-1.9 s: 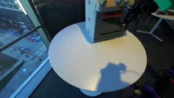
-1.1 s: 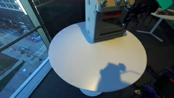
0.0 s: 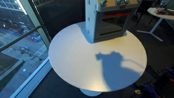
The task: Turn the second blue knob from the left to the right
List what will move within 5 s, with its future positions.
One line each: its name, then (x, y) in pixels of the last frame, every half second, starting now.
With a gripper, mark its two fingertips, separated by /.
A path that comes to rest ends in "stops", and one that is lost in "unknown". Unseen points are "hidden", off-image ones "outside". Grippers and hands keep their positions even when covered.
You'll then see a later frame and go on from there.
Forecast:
black robot gripper: outside outside outside outside (111, 6)/(122, 2) (112, 6)/(122, 3) (112, 6)/(123, 4) (111, 6)/(124, 4) (111, 6)/(122, 5) stops

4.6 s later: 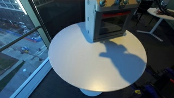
black robot gripper: (113, 6)/(121, 4) (113, 6)/(121, 4) (113, 5)/(120, 4) (113, 5)/(120, 4) (114, 4)/(120, 5) (114, 4)/(120, 5) (115, 3)/(119, 5) (116, 2)/(118, 4) (119, 1)/(120, 5) (124, 2)/(125, 6) (128, 1)/(130, 6)

